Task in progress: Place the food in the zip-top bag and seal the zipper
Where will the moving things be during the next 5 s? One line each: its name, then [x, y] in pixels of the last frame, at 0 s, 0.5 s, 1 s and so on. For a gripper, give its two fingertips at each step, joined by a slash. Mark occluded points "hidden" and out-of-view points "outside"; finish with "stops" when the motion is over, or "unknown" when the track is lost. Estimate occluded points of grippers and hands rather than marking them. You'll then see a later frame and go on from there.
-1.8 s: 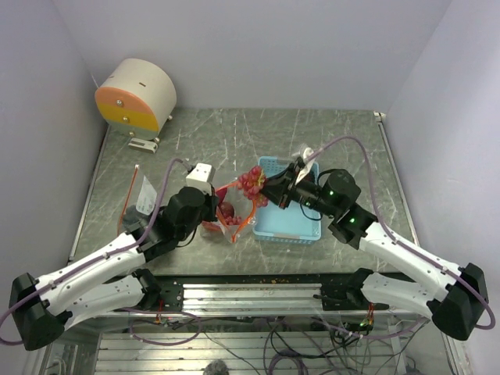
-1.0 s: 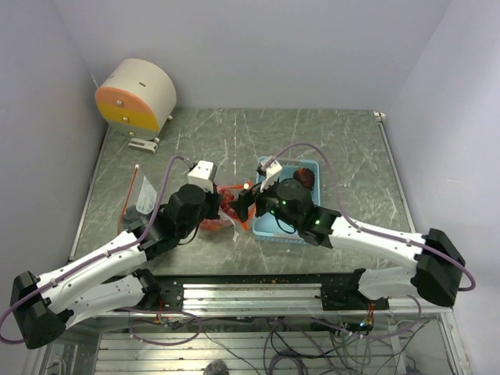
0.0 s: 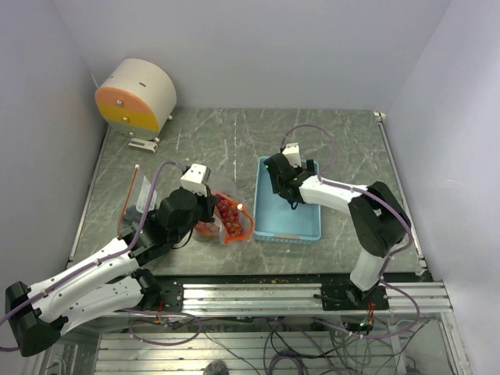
clear zip-top bag with orange zipper: [224, 216] [224, 216] [226, 216] [225, 215] [224, 214] [222, 215] [219, 219] [216, 220] stops
bunch of red grapes: [229, 216] [229, 216] [230, 216] [229, 215] [228, 214] [224, 216] [222, 220] [220, 222] [218, 223] [215, 226] [215, 229]
dark red fruit: hidden hidden hidden hidden [231, 207] [225, 212] [223, 214] [221, 216] [220, 218] [215, 220] [214, 223]
robot's left gripper: [216, 195]/[216, 195] [215, 196]/[216, 196] [216, 197]/[217, 197] [221, 195]/[222, 195] [220, 196]/[220, 196] [216, 200]/[216, 200] [210, 203]/[211, 203] [208, 204]/[208, 204] [205, 204]/[206, 204] [203, 204]/[204, 204] [214, 205]/[215, 205]
robot's right gripper: [285, 183]/[309, 181] [288, 180]/[309, 178] [284, 177]/[303, 176] [245, 225]/[256, 211] [234, 218]/[247, 206] [214, 208]/[237, 195] [228, 218]/[251, 206] [249, 205]/[251, 204] [239, 211]/[240, 211] [218, 184]/[218, 184] [215, 212]/[224, 202]

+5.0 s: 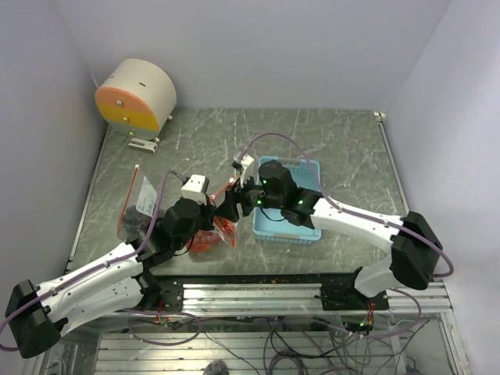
clear zip-top bag with orange zipper: [212, 222] [212, 224] [212, 225] [215, 220] [220, 207] [215, 213] [221, 219] [219, 225] [219, 229] [216, 230] [216, 232]
bunch of red grapes: [216, 229] [215, 230] [215, 230] [216, 223] [219, 205] [210, 210] [215, 221] [216, 227] [218, 231] stops
dark red fruit: [214, 223] [214, 224] [214, 225] [217, 220] [222, 208] [212, 212] [212, 224] [210, 232] [211, 236] [210, 239] [213, 241]
robot's left gripper: [215, 205]/[215, 206] [214, 206]/[214, 206] [215, 206]/[215, 206] [215, 206]/[215, 206] [188, 183]/[215, 193] [172, 192]/[194, 209] [195, 201]/[211, 222] [216, 202]/[228, 222] [226, 212]/[230, 219] [222, 212]/[222, 212] [218, 211]/[218, 212]
robot's right gripper: [215, 211]/[224, 200] [225, 192]/[243, 188] [222, 187]/[237, 185] [223, 186]/[223, 186] [217, 172]/[217, 172] [209, 186]/[209, 185] [219, 207]/[219, 206] [222, 213]/[222, 213] [224, 214]/[224, 214] [233, 216]/[228, 204] [225, 203]/[221, 183]

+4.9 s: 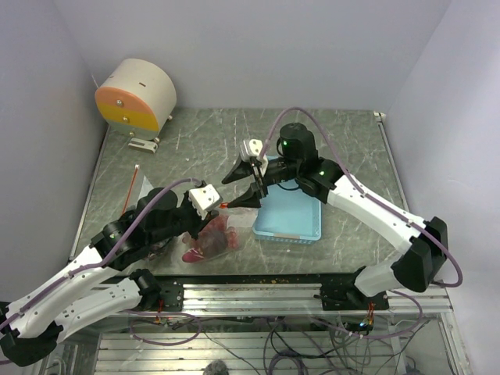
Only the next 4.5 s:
clear zip-top bag with orange zipper: [216, 232] [217, 231] [217, 231] [217, 231] [216, 231] [211, 235] [204, 234] [189, 223] [191, 202] [196, 203]
bunch of red grapes: [219, 234] [219, 234] [218, 233] [217, 233] [217, 232] [214, 235] [208, 236] [191, 231] [191, 207] [201, 207]
dark red fruit: [212, 241] [213, 241] [213, 241] [212, 242] [212, 242] [210, 244] [204, 242] [183, 235] [191, 211] [195, 210]
robot's left gripper: [218, 211]/[218, 212] [218, 211]/[218, 212] [217, 211]/[218, 211] [217, 210]/[218, 210] [217, 209]/[217, 210] [211, 208]/[212, 208] [204, 205]/[204, 205] [172, 193]/[172, 193] [183, 175]/[184, 175] [184, 164]/[216, 173]
robot's right gripper: [226, 204]/[222, 184] [220, 202]/[215, 189] [219, 204]/[214, 194] [216, 206]/[212, 198] [213, 203]/[213, 202] [215, 203]/[215, 202] [222, 203]/[221, 202] [243, 195]/[243, 194] [244, 183]/[252, 166] [256, 164]/[275, 155]

